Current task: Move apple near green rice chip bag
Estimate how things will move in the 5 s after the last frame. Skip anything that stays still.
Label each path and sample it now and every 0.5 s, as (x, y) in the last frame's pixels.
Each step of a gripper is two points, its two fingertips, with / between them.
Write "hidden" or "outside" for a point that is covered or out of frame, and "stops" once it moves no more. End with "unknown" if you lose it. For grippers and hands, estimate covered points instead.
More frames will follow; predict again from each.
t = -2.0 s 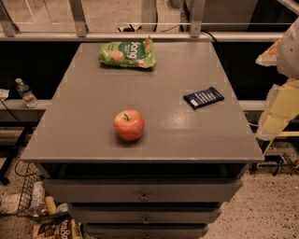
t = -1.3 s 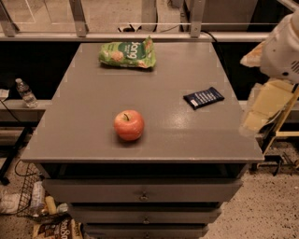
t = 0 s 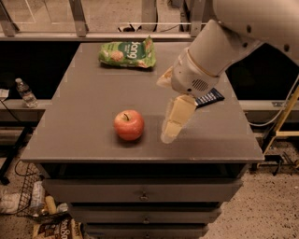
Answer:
red apple: (129, 125) (129, 125) (129, 125) (129, 125) (129, 125) (128, 124) (128, 123) (136, 106) (139, 98) (136, 96) (134, 84)
robot gripper: (166, 140)/(158, 83) (165, 142)/(158, 84) (156, 145)/(152, 89) (146, 148)/(145, 93) (139, 148)/(138, 96) (135, 140)/(135, 107) (134, 138)/(135, 110) (143, 121)/(142, 93) (146, 113)/(145, 85) (141, 111)/(142, 85) (137, 97)/(140, 75)

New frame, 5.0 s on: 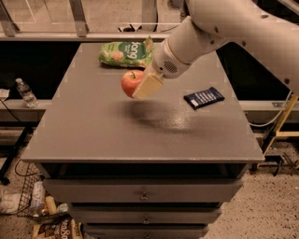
red apple: (134, 84) (136, 70) (139, 65) (137, 65) (135, 67) (134, 68) stops
robot gripper: (137, 97)/(140, 75) (137, 83)/(141, 62) (139, 76)/(143, 56) (136, 76)/(141, 56) (135, 78)/(139, 58) (134, 79)/(138, 60) (133, 80)/(137, 61) (133, 81)/(137, 60) (128, 87)/(137, 49) (129, 86)/(139, 48) (133, 82)/(143, 44)

